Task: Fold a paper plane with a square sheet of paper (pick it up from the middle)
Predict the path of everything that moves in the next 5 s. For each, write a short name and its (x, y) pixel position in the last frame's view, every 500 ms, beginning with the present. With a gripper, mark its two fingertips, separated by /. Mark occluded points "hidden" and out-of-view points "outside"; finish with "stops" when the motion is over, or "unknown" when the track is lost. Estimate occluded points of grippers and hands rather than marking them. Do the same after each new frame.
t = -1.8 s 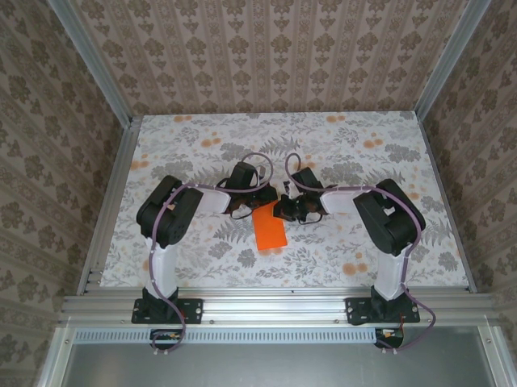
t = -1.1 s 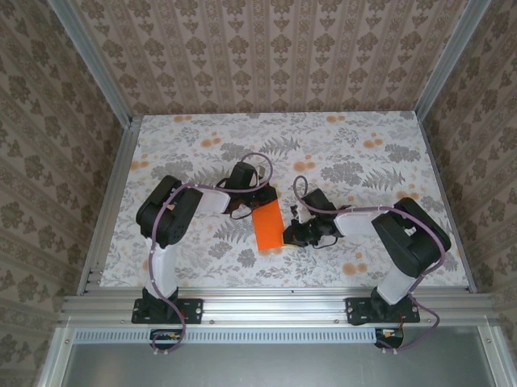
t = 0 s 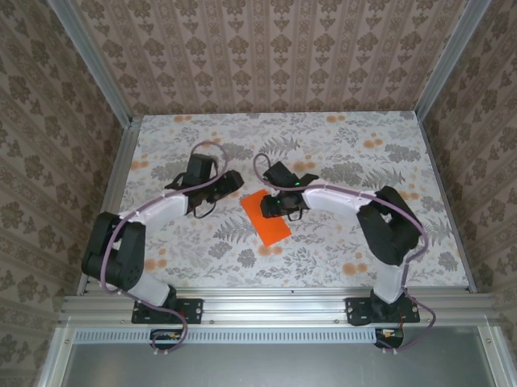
robot's left gripper: (225, 190)/(240, 181) (207, 213)/(227, 200) (218, 226)/(239, 215) (225, 231)/(247, 221) (232, 236)/(253, 227) (247, 242)/(263, 232) (254, 242)/(269, 232) (250, 243)/(264, 233) (249, 244)/(265, 234) (252, 246)/(268, 235) (251, 242)/(269, 231)
robot's right gripper: (266, 212)/(275, 210) (255, 206)/(265, 204) (269, 208)/(280, 211) (267, 196)/(286, 198) (271, 201)/(289, 203) (273, 200)/(290, 204) (275, 198)/(290, 204) (270, 197)/(283, 201) (274, 215)/(287, 218) stops

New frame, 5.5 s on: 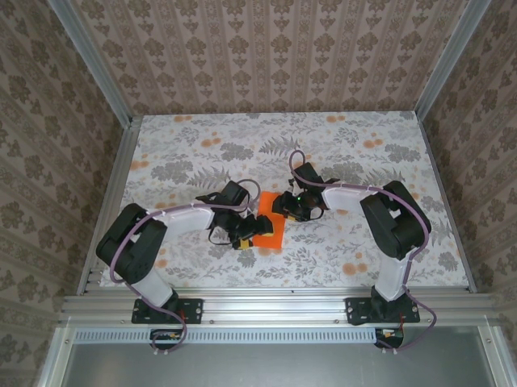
robot's left gripper: (252, 244)/(271, 235) (245, 241)/(264, 232) (249, 242)/(268, 234) (252, 241)/(271, 233) (249, 242)/(269, 234) (249, 241)/(270, 235) (251, 243)/(271, 237) (260, 240)/(277, 233) (260, 229)/(274, 220) (262, 226)/(271, 221) (259, 231)/(260, 230)

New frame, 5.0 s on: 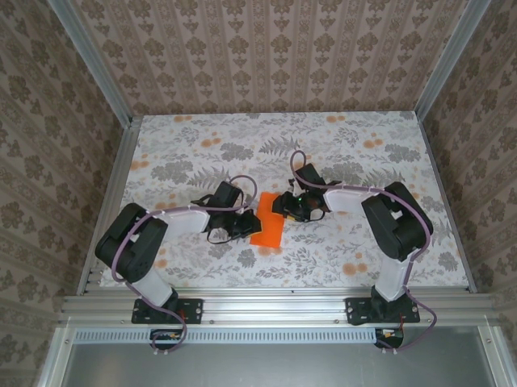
robot's left gripper: (259, 231)/(261, 230) (256, 231)/(256, 231) (252, 232)/(260, 228) (251, 230)/(258, 228) (261, 226)/(270, 221) (264, 222)/(267, 221) (264, 223)/(264, 223) (264, 224)/(264, 224) (263, 224)/(263, 224) (263, 223)/(263, 223) (254, 228)/(259, 226)
robot's right gripper: (274, 212)/(284, 216) (276, 222)/(281, 224) (274, 223)/(277, 224) (273, 222)/(277, 223) (272, 221)/(277, 223) (275, 220)/(279, 222) (272, 220)/(276, 222) (268, 224)/(272, 225) (265, 225)/(269, 227) (265, 224)/(265, 224) (271, 226)/(271, 226)

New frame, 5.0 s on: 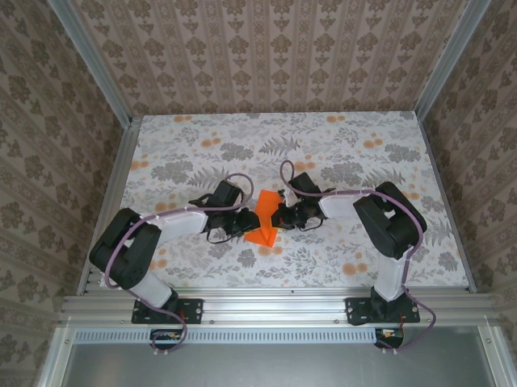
robot's left gripper: (253, 228)/(258, 226) (252, 234)/(253, 234) (253, 235)/(253, 235) (253, 235)/(253, 235) (253, 235)/(253, 235) (267, 217)/(269, 217) (267, 221)/(270, 220) stops

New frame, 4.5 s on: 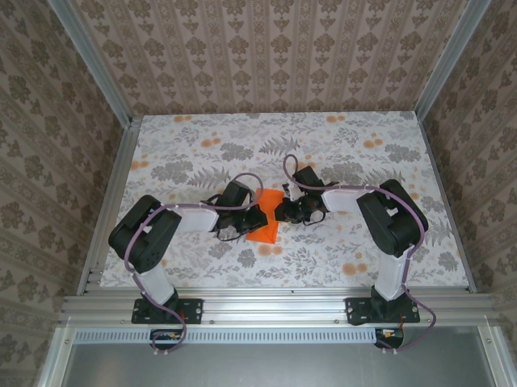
robot's left gripper: (265, 224)/(266, 223) (265, 223)/(267, 222) (264, 222)/(266, 221) (264, 222)/(266, 221) (255, 229)/(260, 227) (254, 233)/(255, 233) (256, 233)/(256, 232) (256, 233)/(256, 232) (256, 233)/(256, 232) (256, 233)/(256, 232) (258, 229)/(260, 228)

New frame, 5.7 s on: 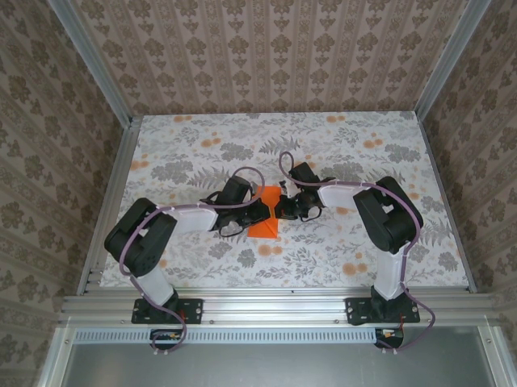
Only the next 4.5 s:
robot's right gripper: (276, 217)/(277, 217) (277, 216)/(277, 216) (278, 215)/(278, 215) (277, 215)/(279, 215) (284, 206)/(287, 206) (273, 227)/(274, 227) (272, 232)/(273, 233) (279, 232)/(280, 232) (275, 236)/(279, 236) (275, 236)/(278, 236)

